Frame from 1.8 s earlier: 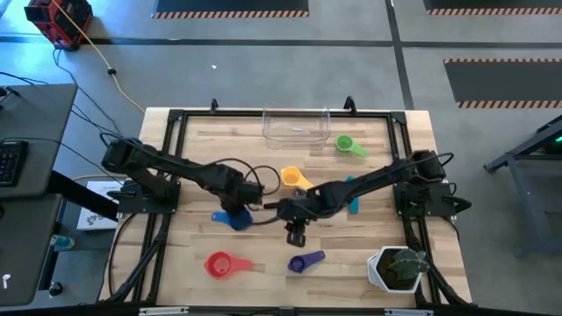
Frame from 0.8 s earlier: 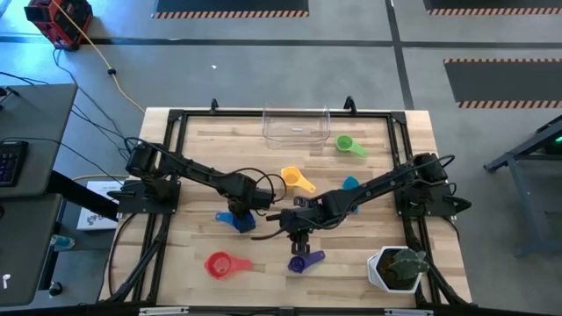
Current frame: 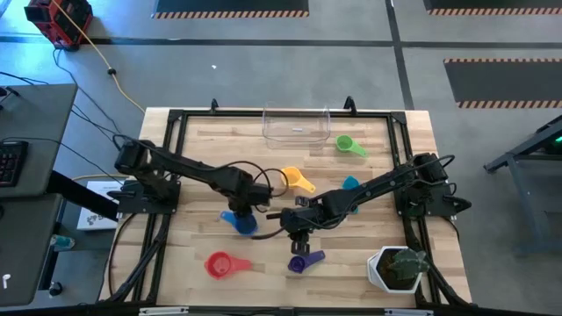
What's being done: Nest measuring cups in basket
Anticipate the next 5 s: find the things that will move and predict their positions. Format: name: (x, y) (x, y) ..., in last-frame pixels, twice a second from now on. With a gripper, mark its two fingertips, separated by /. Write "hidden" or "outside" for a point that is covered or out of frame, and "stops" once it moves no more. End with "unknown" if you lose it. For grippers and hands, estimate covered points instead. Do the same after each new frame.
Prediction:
robot's left gripper: (242, 210)/(243, 214) (230, 206)/(231, 210) (221, 217)/(221, 221) (217, 217)/(218, 221) (216, 208)/(216, 212) (216, 205)/(217, 209) (216, 205)/(217, 209) (218, 202)/(219, 206) stops
robot's right gripper: (289, 236)/(290, 229) (282, 231)/(285, 224) (264, 223)/(265, 216) (257, 217)/(256, 210) (256, 221)/(253, 213) (260, 229)/(255, 222) (258, 236)/(253, 230) (251, 236)/(245, 230) (255, 238)/(249, 233) stops

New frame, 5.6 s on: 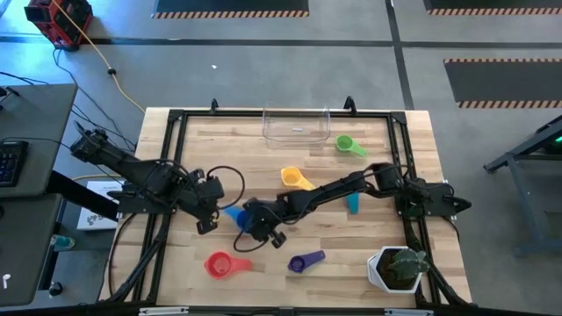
blue measuring cup: (241, 219) (246, 214) (250, 205) (253, 191) (256, 178) (258, 176) (259, 173) (261, 176) (263, 179) (263, 175) (261, 172)
red measuring cup: (226, 265) (226, 265) (226, 265) (226, 265) (226, 265) (236, 247) (246, 229) (249, 223) stops
robot's left gripper: (217, 202)/(219, 206) (208, 217)/(209, 222) (207, 238)/(208, 242) (209, 266)/(209, 271) (210, 289)/(210, 294) (221, 277)/(222, 281) (243, 251)/(244, 255) (247, 245)/(248, 249) (224, 253)/(225, 258) (210, 234)/(210, 239) (199, 224)/(199, 228)
robot's right gripper: (252, 231)/(251, 230) (254, 230)/(253, 229) (257, 220)/(256, 219) (258, 208)/(258, 207) (257, 196)/(257, 195) (257, 194)/(257, 193) (258, 191)/(258, 190) (260, 188)/(260, 187) (259, 195)/(259, 194) (255, 192)/(256, 191) (255, 184)/(255, 183)

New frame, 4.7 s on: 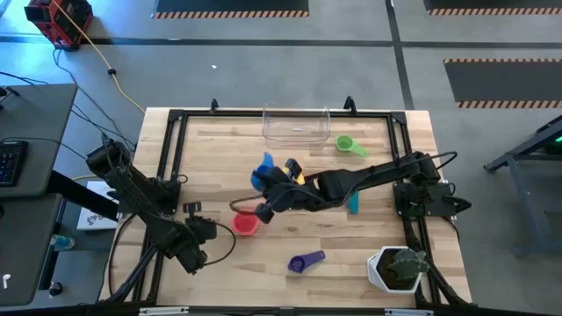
blue measuring cup: (263, 174) (259, 171) (255, 169) (254, 201) (243, 212) stops
robot's left gripper: (206, 226)/(206, 230) (196, 221)/(197, 226) (197, 211)/(198, 215) (198, 208)/(199, 213) (198, 208)/(199, 213) (198, 208)/(199, 213) (198, 208)/(199, 213) (205, 201)/(207, 205) (211, 202)/(212, 207) (218, 201)/(218, 205) (226, 195)/(226, 199)
robot's right gripper: (257, 183)/(258, 182) (252, 181)/(253, 180) (249, 179)/(250, 178) (248, 213)/(248, 212) (240, 228)/(240, 227) (241, 230)/(242, 226) (239, 228)/(240, 220) (248, 200)/(247, 192) (276, 214)/(275, 206) (283, 224)/(281, 217) (275, 230)/(273, 223)

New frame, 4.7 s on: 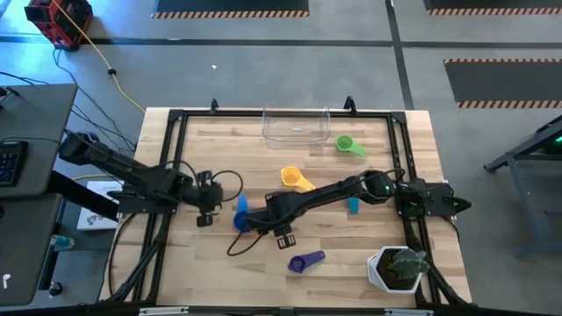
robot's left gripper: (220, 200)/(220, 204) (228, 193)/(228, 197) (233, 196)/(233, 199) (240, 196)/(240, 200) (245, 195)/(244, 199) (246, 199)/(245, 202) (240, 196)/(240, 200) (229, 192)/(229, 196) (223, 193)/(223, 196) stops
robot's right gripper: (279, 228)/(277, 220) (272, 229)/(270, 222) (269, 227)/(268, 219) (266, 220)/(265, 213) (259, 212)/(258, 204) (258, 210)/(257, 202) (269, 204)/(268, 197) (287, 203)/(287, 196) (297, 191)/(298, 184) (288, 180)/(290, 173) (285, 182)/(286, 175)

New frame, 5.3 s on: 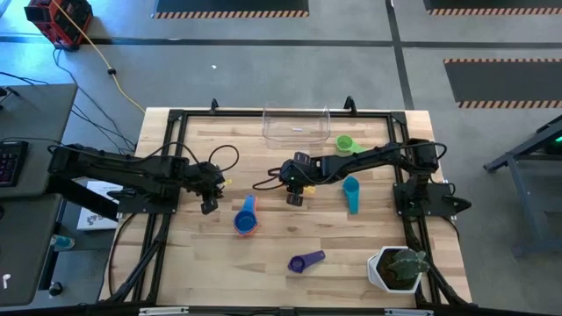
yellow measuring cup: (296, 179) (296, 179) (295, 179) (285, 179) (267, 185) (258, 208) (252, 215) (250, 216) (249, 217) stops
robot's left gripper: (222, 193)/(223, 196) (222, 193)/(223, 196) (222, 193)/(223, 196) (222, 194)/(223, 198) (222, 194)/(223, 198) (222, 194)/(223, 198) (222, 194)/(223, 197) (222, 194)/(223, 197) (222, 194)/(223, 197) (221, 197)/(223, 201) (228, 205)/(229, 208)
robot's right gripper: (285, 184)/(287, 177) (286, 187)/(288, 180) (286, 182)/(286, 182) (278, 184)/(278, 184) (263, 196)/(263, 196) (262, 222)/(262, 222) (256, 224)/(256, 224) (254, 226)/(254, 226) (254, 224)/(252, 224) (246, 215)/(242, 212) (255, 217)/(251, 213)

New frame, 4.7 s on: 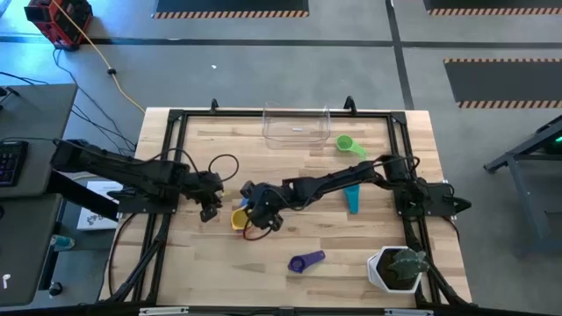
robot's left gripper: (221, 203)/(221, 206) (229, 200)/(230, 203) (230, 195)/(231, 199) (226, 199)/(227, 202) (229, 204)/(229, 208) (230, 205)/(230, 209) (230, 205)/(230, 208) (230, 205)/(230, 208) (227, 203)/(228, 206) (224, 199)/(224, 202) (224, 199)/(224, 202)
robot's right gripper: (247, 215)/(244, 211) (258, 216)/(255, 212) (258, 218)/(255, 213) (254, 229)/(253, 223) (252, 236)/(252, 231) (260, 227)/(260, 222) (259, 218)/(259, 213) (263, 217)/(263, 212) (284, 210)/(284, 205) (306, 195)/(307, 190) (328, 163)/(330, 159)

